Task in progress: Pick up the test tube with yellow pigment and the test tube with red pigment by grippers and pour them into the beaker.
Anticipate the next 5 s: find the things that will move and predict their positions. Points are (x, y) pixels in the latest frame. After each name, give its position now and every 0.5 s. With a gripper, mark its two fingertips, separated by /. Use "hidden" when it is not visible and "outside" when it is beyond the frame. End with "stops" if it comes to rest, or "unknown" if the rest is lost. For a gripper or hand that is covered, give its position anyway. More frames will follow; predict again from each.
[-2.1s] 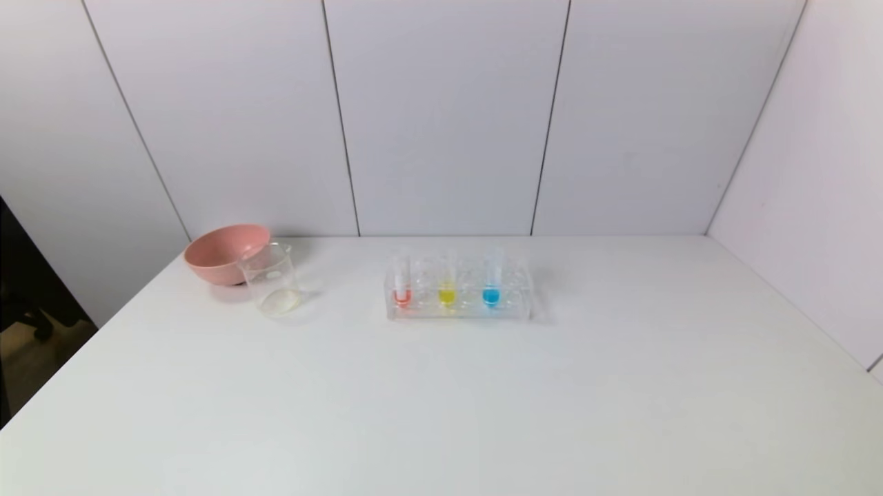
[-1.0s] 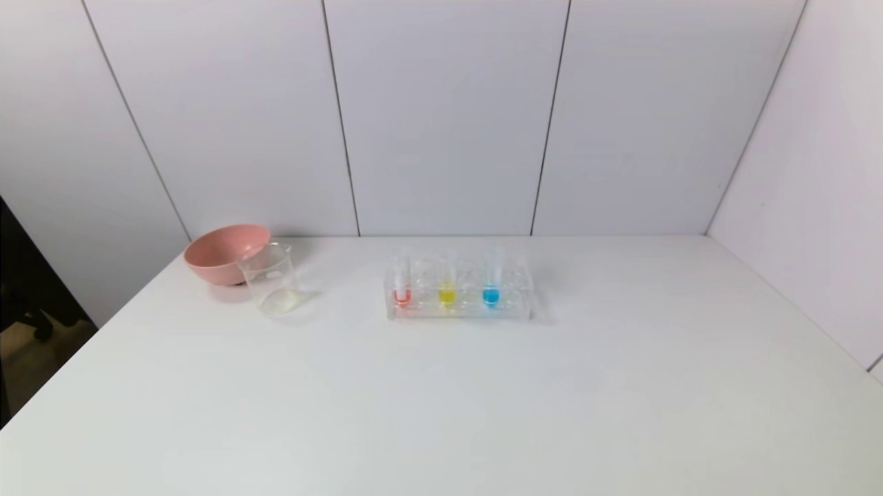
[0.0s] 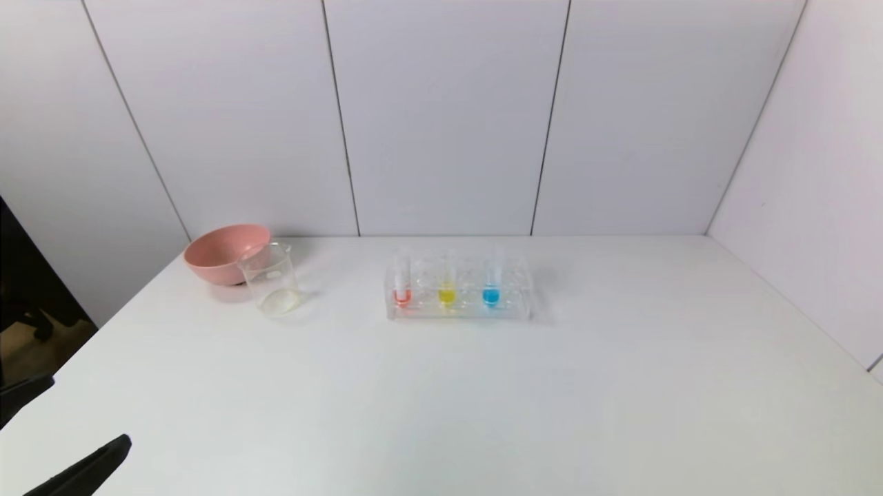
test tube with red pigment: (403, 278) (403, 278) (403, 278) (403, 278) hidden hidden hidden hidden hidden (324, 247) (199, 262)
robot's left gripper: (40, 385)/(111, 432) (175, 295)/(230, 320) (312, 263)/(375, 281) (352, 270)/(418, 273) (363, 267)/(424, 264) (372, 268)/(427, 266) (393, 267)/(408, 267) (396, 244)/(409, 244) (388, 214)/(402, 214) (318, 231)/(333, 233) (190, 247)/(204, 251)

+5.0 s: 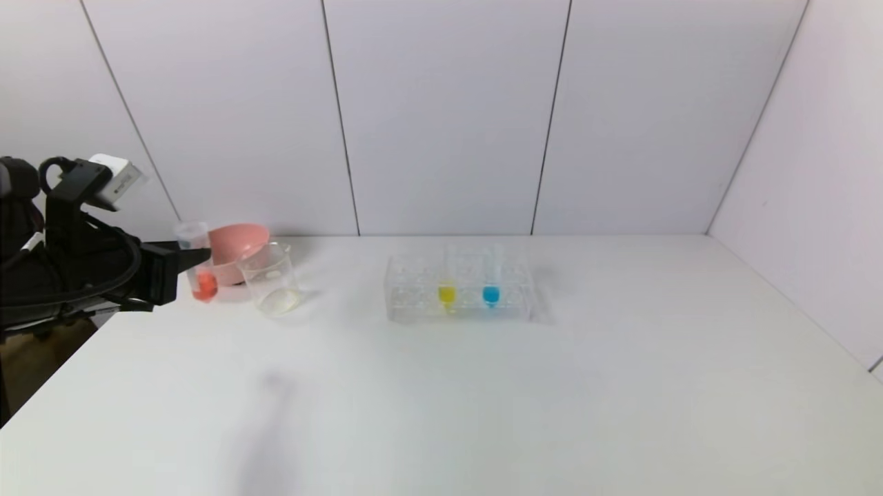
test tube with red pigment: (199, 262) (198, 256) (212, 249) (212, 244) (208, 249) (211, 243) (210, 247) (212, 248) (213, 249) (214, 250) (220, 245)
robot's left gripper: (190, 247)/(204, 251) (189, 242)/(202, 248) (207, 235)/(217, 242) (213, 228)/(222, 236) (209, 234)/(215, 243) (219, 228)/(223, 239) (210, 231)/(213, 243) (222, 235)/(224, 247) (223, 239)/(224, 252) stops

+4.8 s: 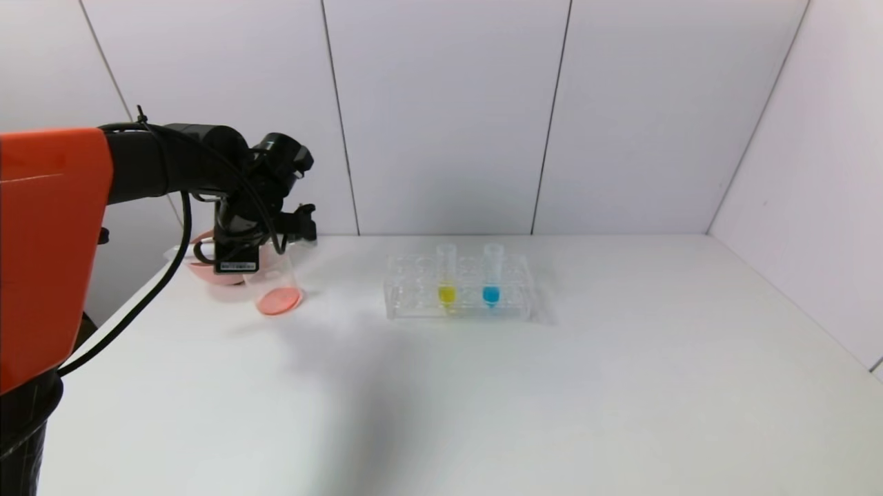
test tube with red pigment: (214, 251) (226, 235) (221, 228) (199, 236) (200, 241) hidden hidden (236, 258) hidden hidden hidden
robot's left gripper: (227, 242)/(227, 255) (238, 226)/(244, 237) (214, 199)/(227, 205) (186, 222)/(202, 223) (177, 202)/(193, 200) (188, 211)/(202, 209) (181, 215)/(217, 208) (163, 201)/(229, 187) (213, 221)/(279, 220) (308, 294)/(370, 322) (376, 286)/(449, 302)

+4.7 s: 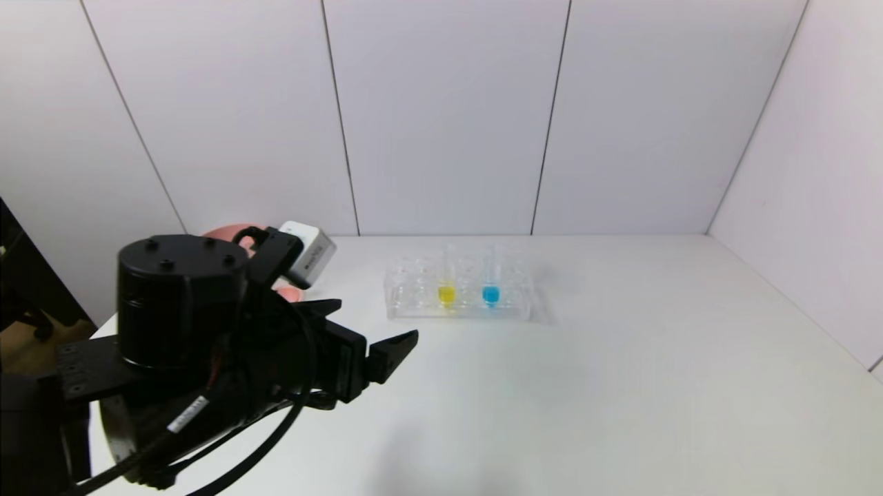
test tube with yellow pigment: (447, 278) hidden hidden hidden hidden hidden hidden hidden hidden (323, 245) (266, 252)
robot's left gripper: (340, 304)/(410, 329) (403, 271)/(472, 280) (431, 269)/(493, 273) (421, 267)/(480, 269) (420, 255)/(477, 257) (421, 255)/(472, 256) (439, 255)/(453, 255) (442, 231)/(456, 232) (436, 192)/(452, 193) (386, 209)/(402, 213) (246, 232)/(260, 238)

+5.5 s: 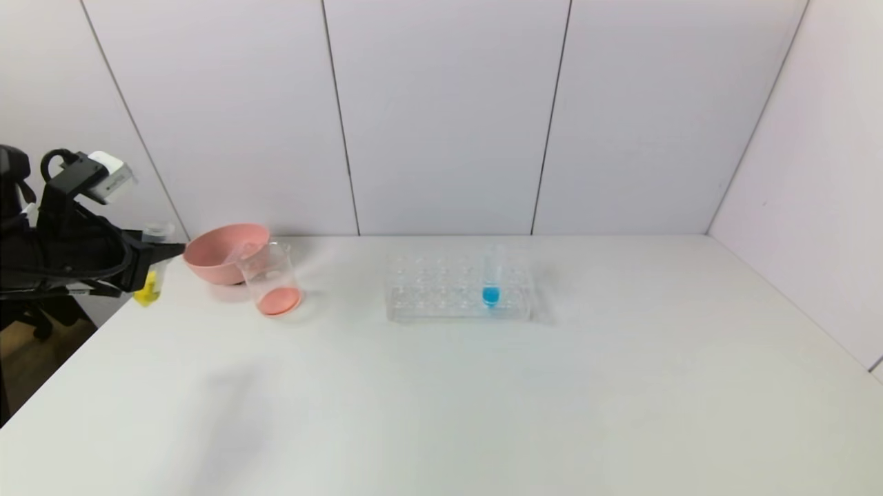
test tube with yellow pigment: (152, 265) (167, 249) (184, 249) (202, 249) (207, 249) (204, 250) (204, 252) (206, 251) (209, 247) stops
robot's left gripper: (161, 238)/(174, 245) (183, 225)/(194, 232) (212, 232)/(222, 240) (226, 230)/(234, 239) (222, 229)/(228, 240) (226, 233)/(230, 245) (224, 239)/(227, 252) (224, 239)/(226, 252) (226, 238)/(227, 251) (226, 242)/(227, 256) (228, 232)/(233, 244)

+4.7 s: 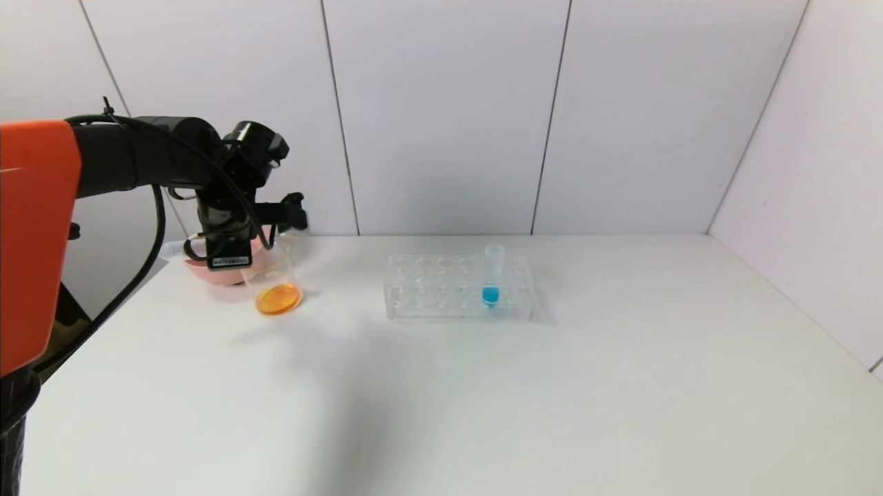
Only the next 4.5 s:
test tube with yellow pigment: (210, 247) (205, 238) (193, 236) (180, 234) (188, 242) (213, 250) (224, 250) stops
robot's left gripper: (225, 240)/(227, 254) (221, 220)/(230, 230) (184, 201)/(201, 202) (162, 209)/(180, 208) (183, 202)/(199, 199) (202, 212)/(216, 209) (185, 204)/(228, 200) (204, 172)/(264, 167) (245, 149)/(309, 153) (151, 145)/(238, 160)

